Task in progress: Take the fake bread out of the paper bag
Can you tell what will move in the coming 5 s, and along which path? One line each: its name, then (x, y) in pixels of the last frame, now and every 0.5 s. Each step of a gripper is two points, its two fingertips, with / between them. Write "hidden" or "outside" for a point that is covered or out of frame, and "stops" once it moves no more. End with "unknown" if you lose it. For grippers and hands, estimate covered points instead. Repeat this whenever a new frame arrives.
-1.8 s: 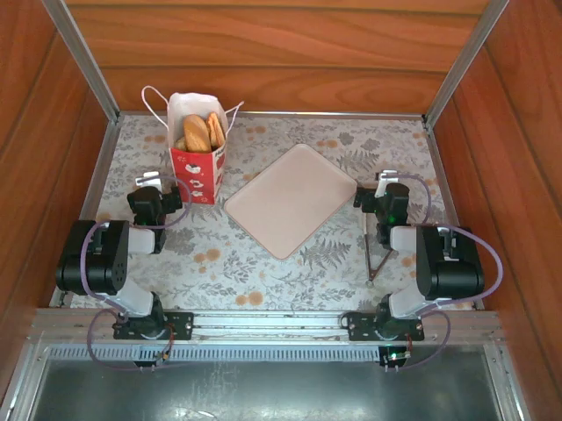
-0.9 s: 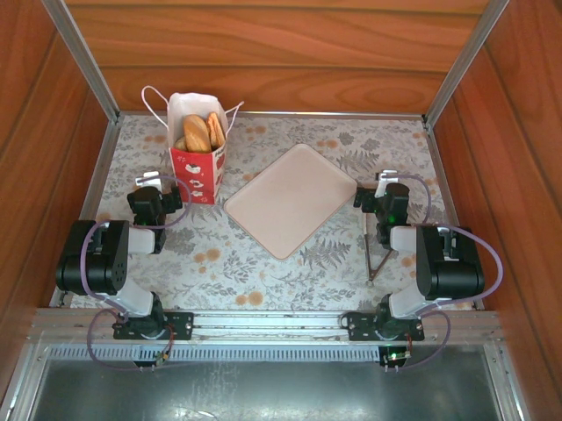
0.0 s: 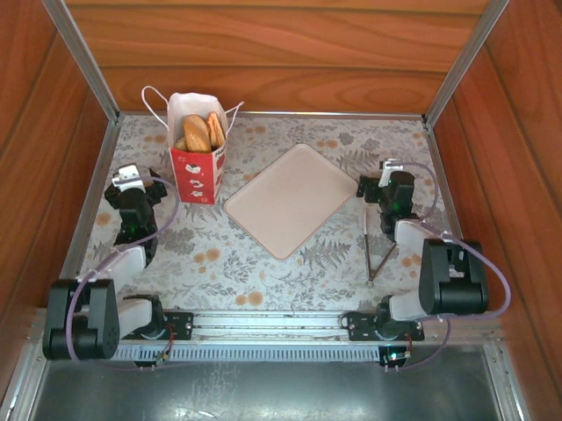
beige tray: (291, 201) (291, 201) (291, 201) (291, 201) (289, 195) (285, 186) (288, 183) (290, 180) stops
robot's left gripper: (116, 180)/(149, 170) (107, 178)/(141, 165) (110, 187)/(142, 170) (111, 189)/(143, 173) (114, 184)/(145, 169) (116, 181)/(148, 166) (116, 173)/(148, 159) stops
robot's right gripper: (362, 176)/(392, 179) (380, 182)/(408, 197) (362, 196)/(384, 206) (332, 159)/(351, 162) (329, 170)/(346, 171) (338, 171)/(341, 171) (340, 175)/(341, 175) (346, 181)/(346, 181) (348, 185)/(349, 185) (342, 187)/(355, 186) (348, 182)/(378, 185)

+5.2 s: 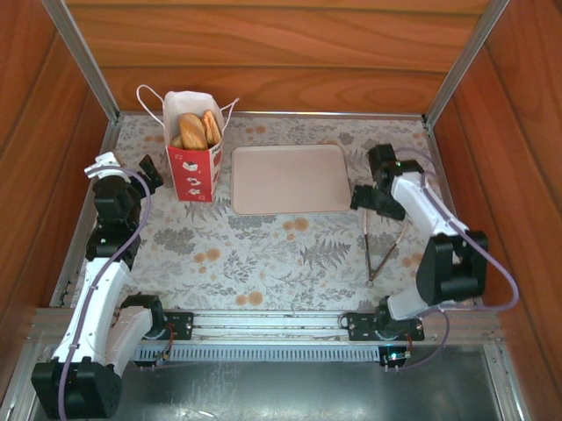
metal tongs with white tips: (378, 239) (378, 239) (373, 237) (374, 221) (376, 204) (375, 192) (368, 194) (359, 195) (345, 194) (343, 191) (343, 190)
robot's left gripper: (114, 171)/(147, 157) (116, 171)/(149, 158) (113, 174)/(146, 159) (111, 174)/(144, 159) (110, 174)/(143, 159) (108, 172)/(142, 157) (108, 172)/(141, 157) (107, 172)/(141, 156) (108, 172)/(141, 156) (109, 165)/(143, 150) (130, 137)/(163, 124)
robot's right gripper: (358, 207)/(389, 215) (364, 247)/(394, 262) (359, 250)/(381, 262) (366, 227)/(377, 233) (370, 212)/(384, 217) (369, 207)/(384, 214) (375, 205)/(381, 208) (351, 210)/(359, 212) (339, 206)/(349, 208) (338, 200)/(345, 202) (337, 197)/(344, 199)

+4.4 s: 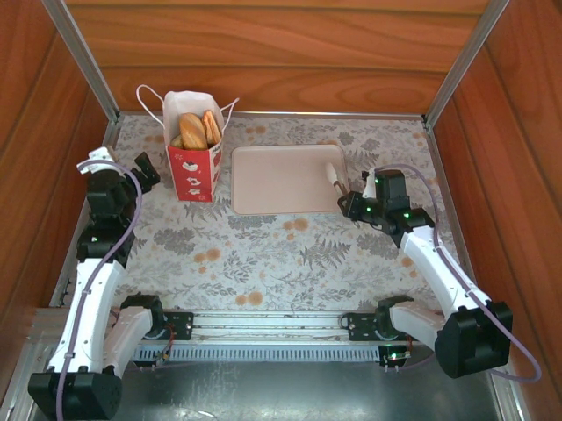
red and white paper bag: (193, 146) (193, 146) (193, 146) (193, 146) (193, 146) (194, 146) (189, 146) (181, 147) (183, 154) (191, 159) (195, 161)
metal tongs with white tips: (343, 191) (343, 190) (343, 189) (343, 188) (344, 186) (344, 186) (339, 184) (329, 182) (320, 179) (303, 170) (268, 170)
long baguette loaf: (192, 136) (192, 136) (192, 136) (192, 136) (192, 136) (193, 136) (188, 138) (180, 142) (183, 152) (192, 159) (195, 161)
orange striped pastry: (211, 129) (211, 129) (211, 129) (211, 129) (211, 129) (211, 129) (207, 132) (199, 137) (203, 150) (210, 160) (212, 163)
round golden bun: (179, 145) (179, 145) (179, 145) (179, 145) (179, 145) (179, 145) (174, 145) (166, 145) (171, 157) hidden hidden
robot's left gripper: (110, 170)/(144, 155) (125, 137)/(158, 125) (138, 134)/(170, 123) (150, 128)/(175, 120) (159, 122)/(177, 117) (166, 114)/(172, 113) (165, 112)/(165, 112) (158, 106)/(158, 106) (168, 113)/(168, 113) (180, 118)/(180, 118) (184, 121)/(184, 121)
robot's right gripper: (338, 202)/(346, 204) (337, 197)/(344, 199) (337, 197)/(343, 199) (337, 196)/(343, 198) (338, 195)/(344, 197) (339, 193)/(344, 195) (335, 193)/(340, 195) (325, 190)/(330, 192) (318, 189)/(322, 192) (307, 177)/(311, 179) (270, 178)/(275, 180)

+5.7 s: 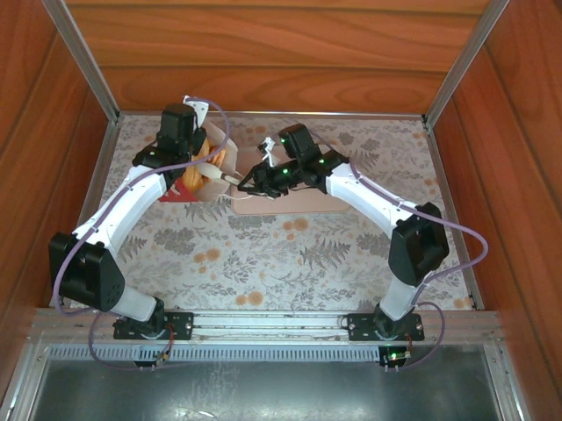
metal tongs with white tips: (232, 180) (226, 178) (222, 178) (223, 179) (226, 179) (233, 178) (248, 180) (270, 186) (282, 181) (302, 168) (283, 191)
long baguette loaf: (196, 162) (197, 163) (197, 162) (198, 163) (199, 163) (203, 162) (213, 161) (230, 160) (248, 153) (275, 139) (259, 178)
robot's right gripper: (238, 190)/(247, 192) (233, 186)/(242, 190) (228, 186)/(238, 190) (229, 187)/(237, 190) (232, 187)/(239, 188) (237, 184)/(245, 185) (253, 189)/(260, 189) (278, 200)/(285, 199) (284, 195)/(291, 194) (303, 181)/(311, 181) (282, 201)/(290, 201)

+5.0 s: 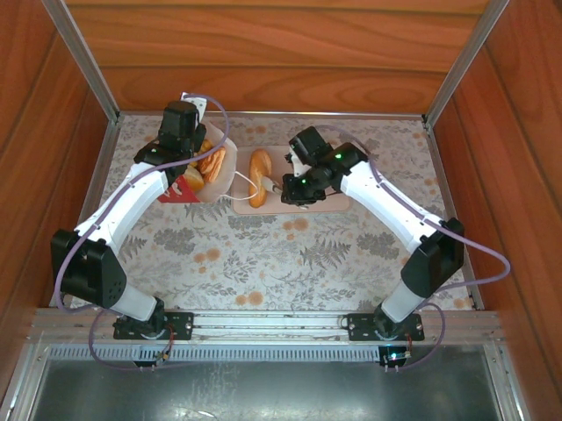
metal tongs with white tips: (283, 191) (268, 191) (265, 191) (267, 187) (269, 183) (270, 178) (270, 169) (234, 180) (234, 178) (235, 174) (236, 172)
long baguette loaf: (259, 178) (249, 184) stops
robot's right gripper: (282, 200)/(290, 200) (269, 202)/(276, 201) (268, 202)/(275, 201) (264, 202)/(276, 200) (261, 198)/(274, 196) (277, 186)/(289, 185) (271, 181)/(282, 181) (236, 190)/(247, 189) (236, 187)/(248, 186) (237, 184)/(250, 184) (238, 180)/(251, 181)

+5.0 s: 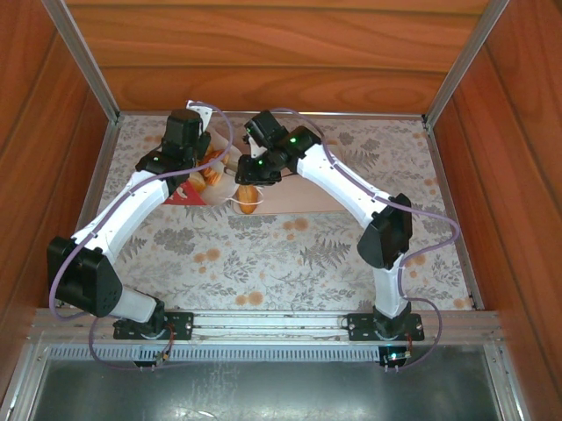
metal tongs with white tips: (236, 172) (234, 171) (237, 168) (248, 164) (276, 158) (304, 153) (312, 156) (302, 160) (297, 162) (298, 166) (297, 168)
orange striped pastry: (212, 167) (212, 167) (213, 163) (219, 155) (243, 142) (273, 134) (285, 141) (274, 149) (269, 153) (267, 159) (266, 162)
robot's right gripper: (238, 180)/(251, 181) (236, 179)/(244, 180) (237, 176)/(245, 177) (246, 174)/(253, 174) (276, 167)/(282, 168) (316, 161)/(322, 163) (315, 167)/(320, 170) (301, 167)/(305, 170) (297, 166)/(301, 169) (299, 172)/(306, 177) (301, 174)/(311, 180)

